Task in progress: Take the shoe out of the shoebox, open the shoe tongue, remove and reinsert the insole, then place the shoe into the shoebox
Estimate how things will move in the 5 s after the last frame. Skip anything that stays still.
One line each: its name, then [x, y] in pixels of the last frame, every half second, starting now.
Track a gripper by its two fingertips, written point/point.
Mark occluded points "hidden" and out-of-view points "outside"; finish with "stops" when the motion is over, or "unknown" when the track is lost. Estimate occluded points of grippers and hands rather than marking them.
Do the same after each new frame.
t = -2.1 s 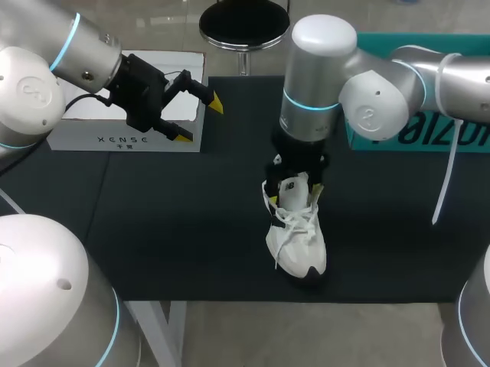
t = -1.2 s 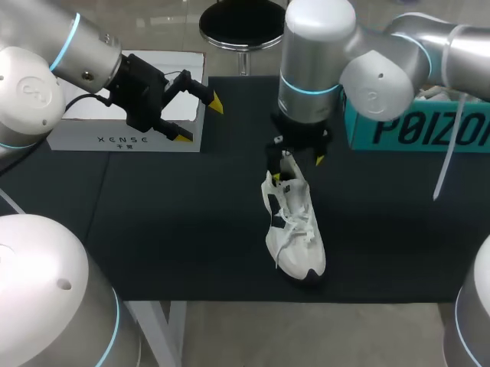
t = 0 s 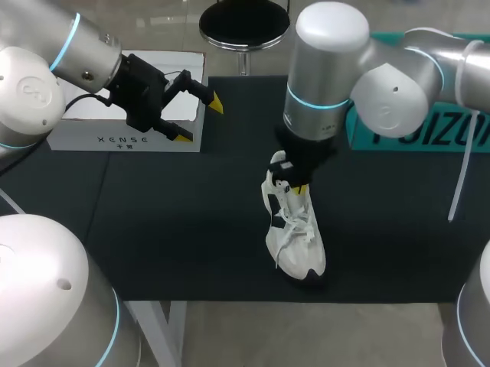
robot's right gripper: [295, 192]/[296, 192] [292, 190]/[292, 190] [283, 168]/[283, 168] [298, 163]/[302, 160] [290, 144]/[320, 135] [275, 153]/[295, 131] [275, 162]/[281, 130] [286, 170]/[282, 136] [291, 162]/[286, 132] [286, 167]/[280, 139] [287, 173]/[282, 147]

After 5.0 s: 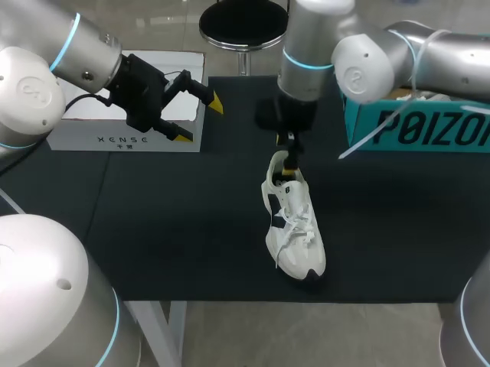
white sneaker: [294, 219] [300, 215] [306, 212] [310, 196] [311, 161] [312, 132] [313, 124] [330, 107] [352, 88] [373, 70] [378, 63]
robot's right gripper: [287, 173]/[282, 147] [284, 174]/[279, 149] [283, 166]/[281, 157] [283, 159]/[283, 156] [306, 120]/[307, 118] [359, 81]/[362, 79] [363, 79]/[367, 76] [363, 78]/[367, 76] [391, 58]/[395, 57] [437, 48]/[442, 47] [444, 43]/[449, 42]

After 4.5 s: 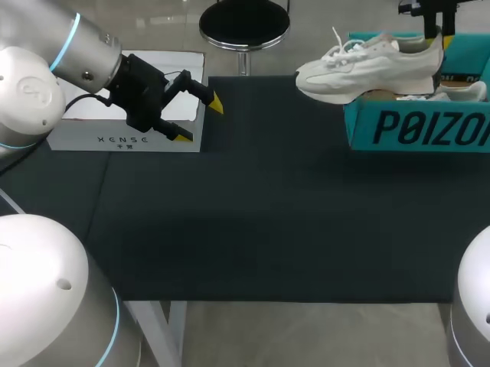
white sneaker: [373, 70] [378, 63] [392, 53] [413, 46] [424, 49] [434, 52] [437, 57] [432, 65] [433, 64] [431, 66] [428, 73]
robot's right gripper: [437, 48]/[442, 47] [444, 43]/[449, 42] [464, 34]/[469, 34] [485, 27]/[488, 27] outside outside outside [486, 57]/[488, 57] [488, 56]/outside [486, 54]/[488, 54] [483, 66]/[486, 67]

